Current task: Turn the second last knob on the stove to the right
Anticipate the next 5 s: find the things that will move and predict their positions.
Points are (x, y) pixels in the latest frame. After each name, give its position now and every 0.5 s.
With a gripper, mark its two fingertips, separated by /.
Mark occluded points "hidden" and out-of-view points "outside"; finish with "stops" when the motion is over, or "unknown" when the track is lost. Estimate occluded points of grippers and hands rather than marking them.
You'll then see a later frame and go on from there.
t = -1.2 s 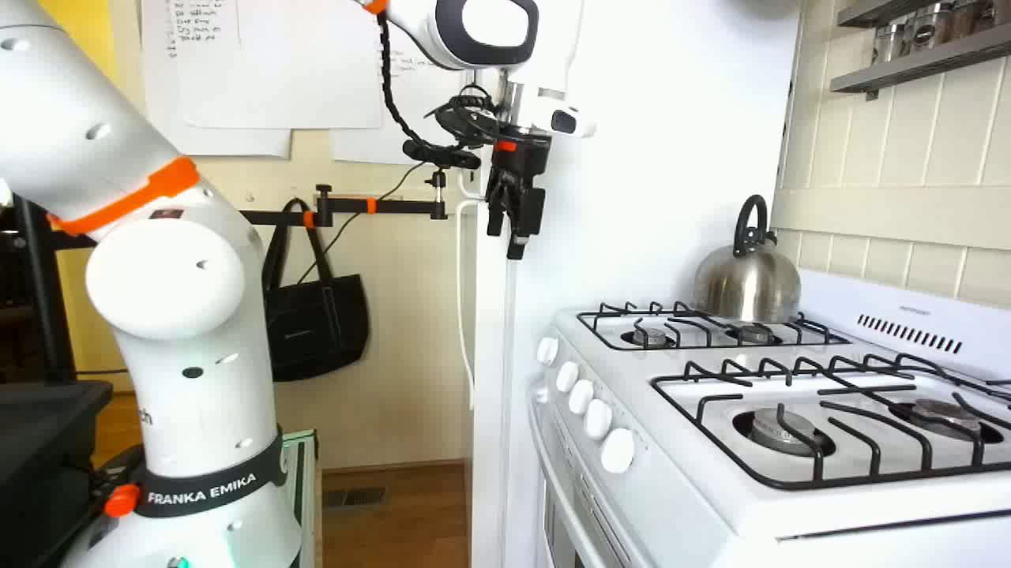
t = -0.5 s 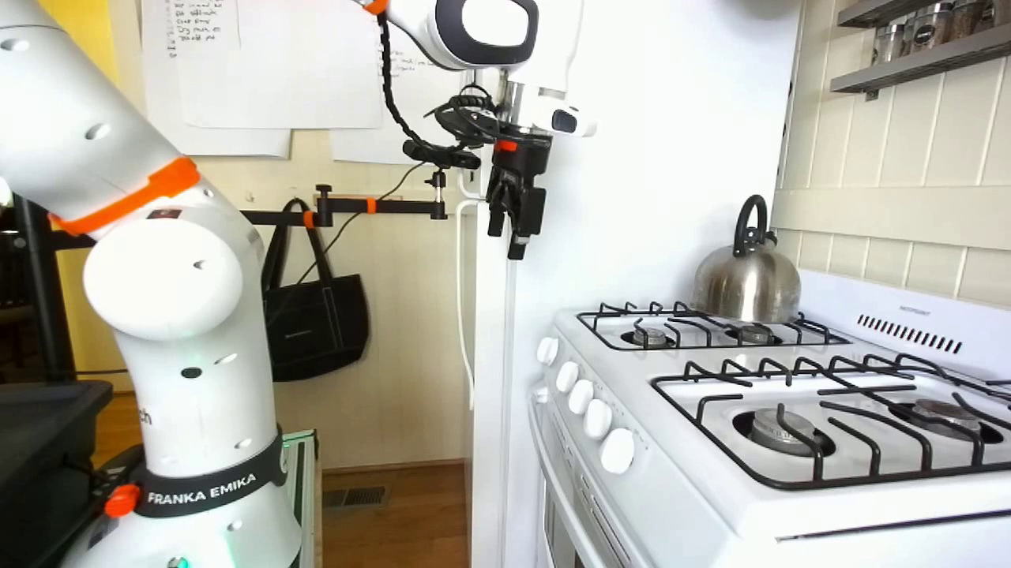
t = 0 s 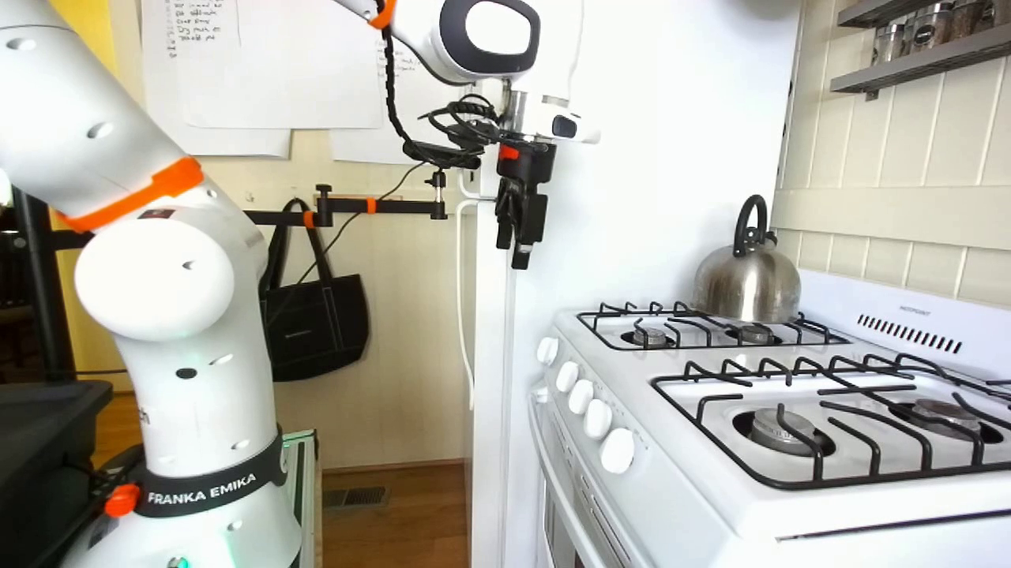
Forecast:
gripper: (519, 270)/(503, 251) (523, 297)/(516, 287) (522, 328)/(522, 320) (540, 356)/(538, 352) (560, 377)/(559, 374) (580, 395)/(577, 390) (587, 406)/(585, 401) (596, 412)/(593, 406) stops

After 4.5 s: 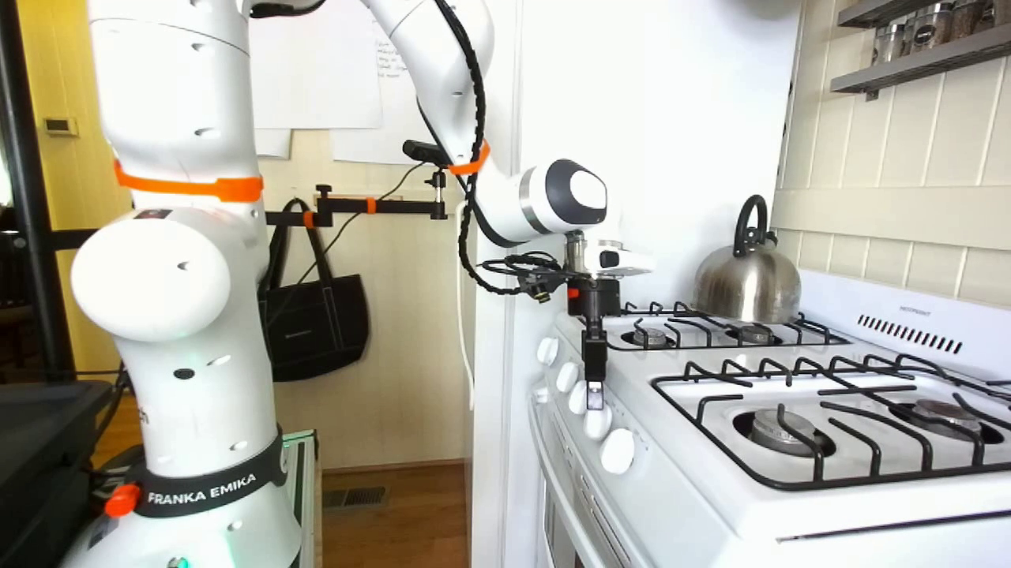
gripper: (596, 409)/(595, 406) (596, 409)/(596, 406) (595, 408)/(598, 404) (593, 407)/(598, 404) (595, 407)/(602, 403) (595, 408)/(603, 404) (595, 409)/(603, 404) (597, 412)/(603, 406) (597, 412)/(601, 404) (586, 402)/(589, 394) (589, 369)/(587, 361)

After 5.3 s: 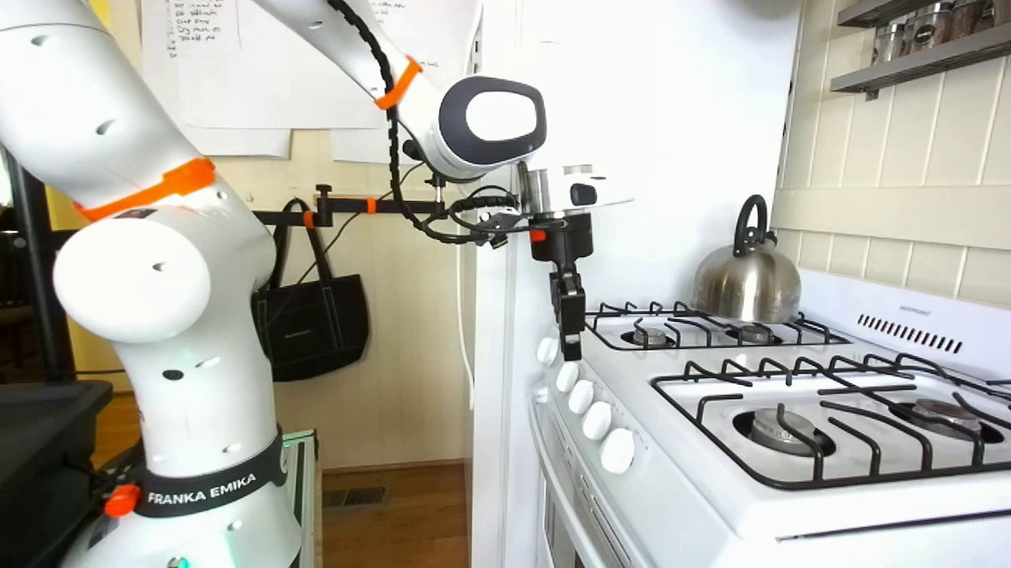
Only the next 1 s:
gripper: (573, 361)/(570, 353) (547, 335)/(532, 321) (532, 314)/(513, 301)

